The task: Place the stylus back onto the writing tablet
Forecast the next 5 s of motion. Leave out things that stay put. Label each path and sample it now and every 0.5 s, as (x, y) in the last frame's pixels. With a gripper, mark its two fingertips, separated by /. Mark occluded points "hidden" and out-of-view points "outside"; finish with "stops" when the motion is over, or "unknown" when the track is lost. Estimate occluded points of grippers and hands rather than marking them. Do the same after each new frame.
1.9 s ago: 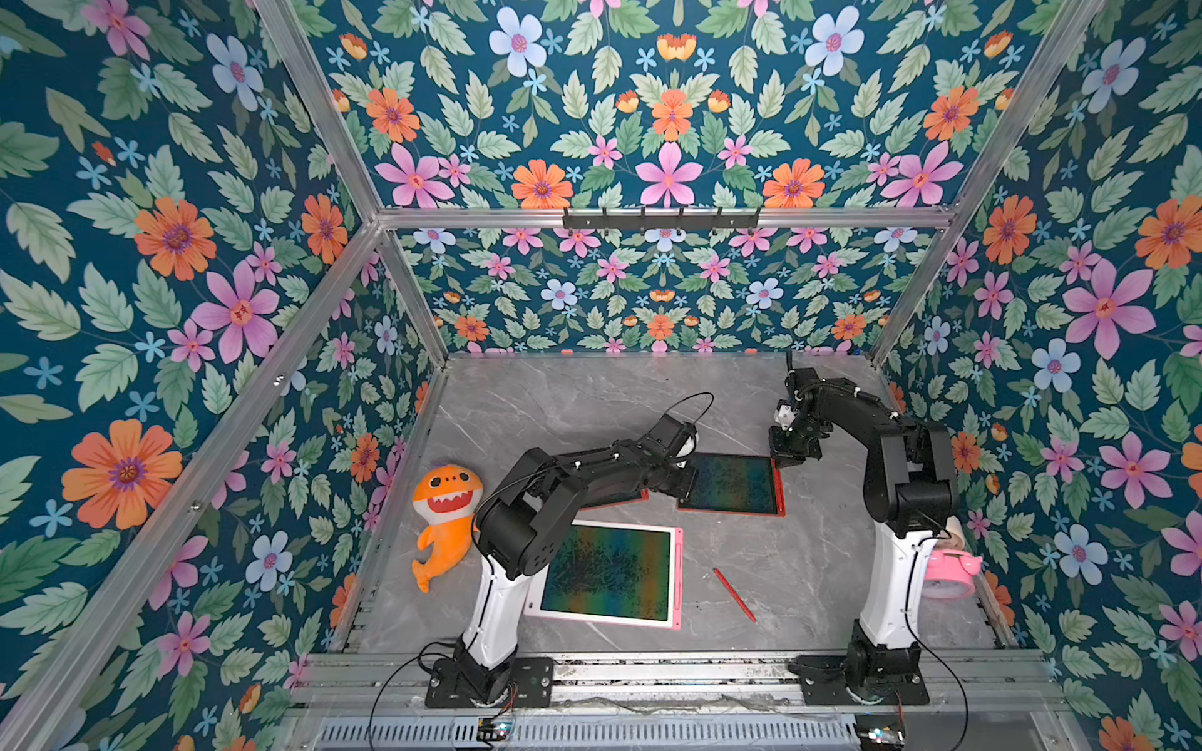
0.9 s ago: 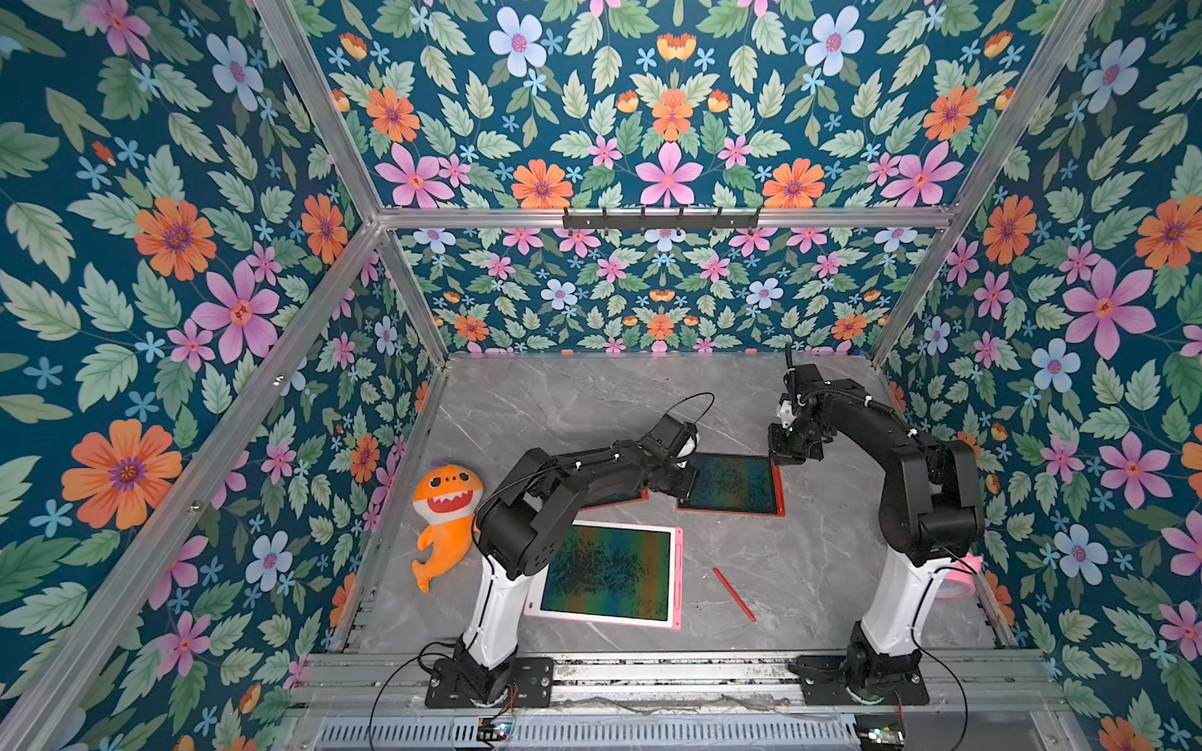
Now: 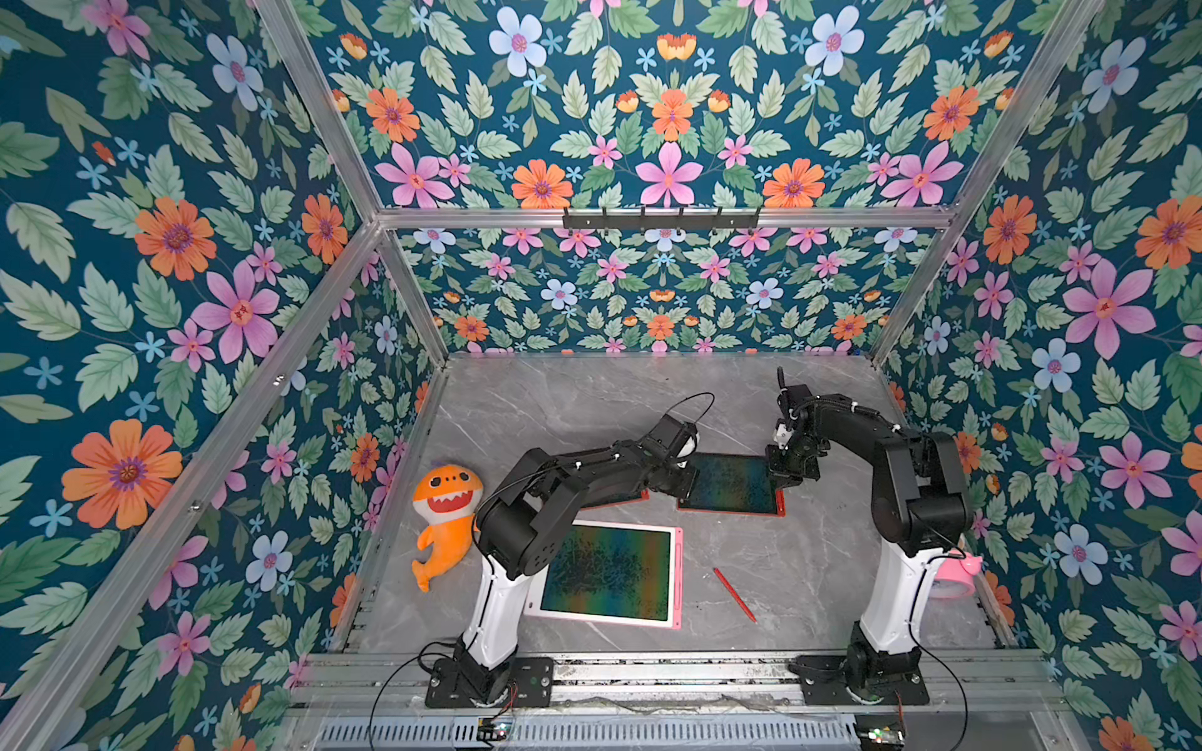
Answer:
left gripper: (684, 490)/(680, 498) (684, 490)/(680, 498) (684, 490)/(680, 498) (684, 490)/(680, 498) (676, 491)/(673, 498) (639, 495)/(641, 501) (602, 505)/(608, 511) (584, 524)/(590, 530) stops
right gripper: (776, 484)/(779, 481) (777, 483)/(780, 480) (778, 484)/(781, 480) (777, 488)/(781, 484) (775, 492)/(779, 488) (771, 514)/(777, 505) (760, 552)/(771, 540) (738, 592)/(756, 581) (731, 597)/(748, 589) (737, 599)/(749, 593) (743, 585)/(751, 583)

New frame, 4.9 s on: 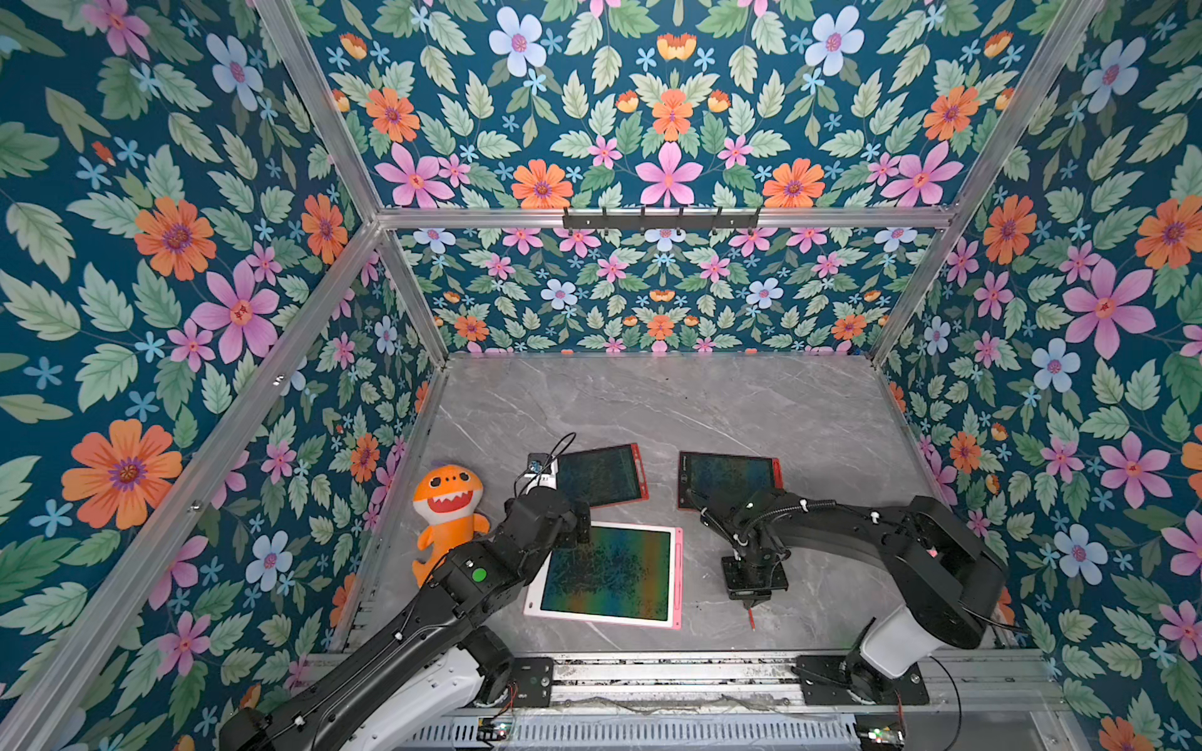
red stylus: (748, 599) (744, 513) (710, 492) (676, 471) (651, 459) (640, 462) (640, 464) (640, 467) (643, 469) stops
left gripper: (580, 535)/(586, 541) (590, 518)/(595, 524) (577, 507)/(582, 512) (564, 497)/(569, 501) (554, 489)/(560, 493) stops
right gripper: (744, 601)/(751, 599) (740, 524)/(748, 520) (707, 501)/(714, 498) (673, 479)/(681, 477) (649, 466)/(657, 464) (639, 466)/(646, 464) (639, 469)/(646, 467) (639, 472)/(646, 471) (640, 475)/(648, 473) (645, 471)/(652, 469) (648, 468)/(655, 466)

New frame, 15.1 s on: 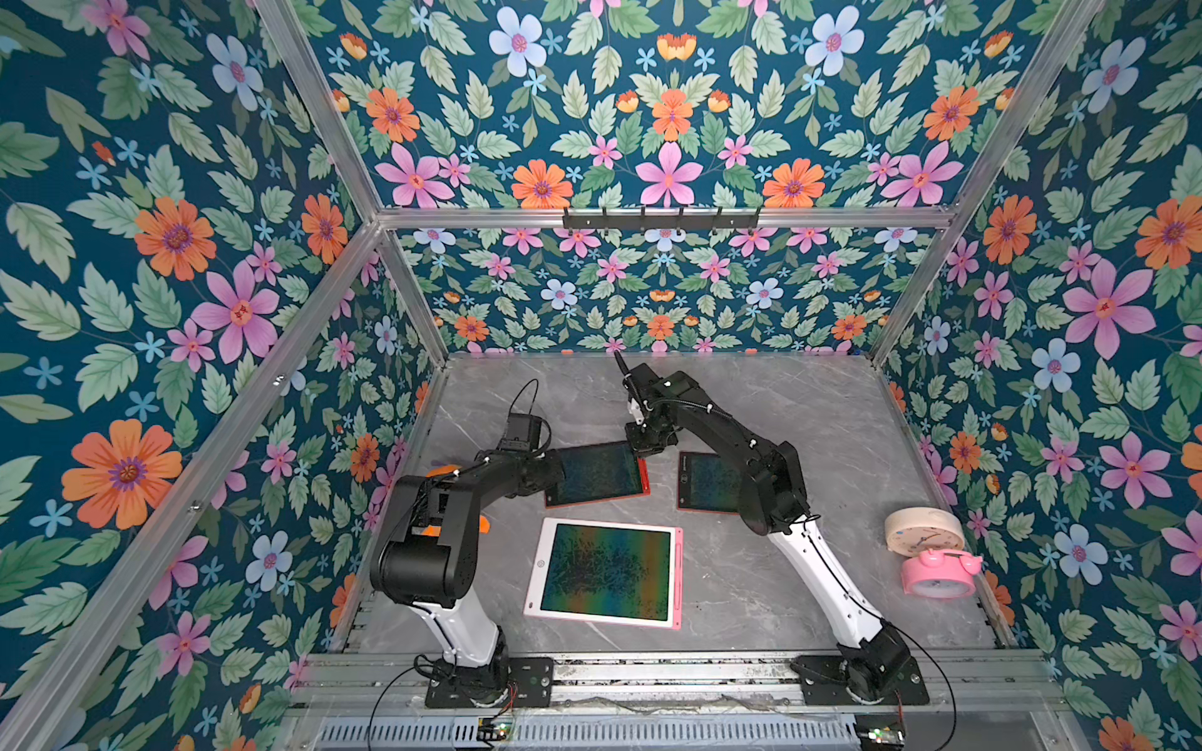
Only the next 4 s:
left gripper: (550, 483)/(556, 486) (550, 483)/(556, 486) (550, 483)/(556, 486) (542, 459)/(551, 463) (502, 430)/(527, 432) (468, 446)/(504, 448) (458, 455)/(497, 457) (463, 453)/(503, 455) (470, 447)/(511, 449)
right gripper: (635, 454)/(640, 452) (635, 439)/(640, 437) (635, 447)/(640, 445) (643, 414)/(649, 409) (748, 439)/(770, 435) (810, 476)/(847, 473) (807, 464)/(847, 464) (804, 456)/(843, 456) (804, 454)/(843, 454)

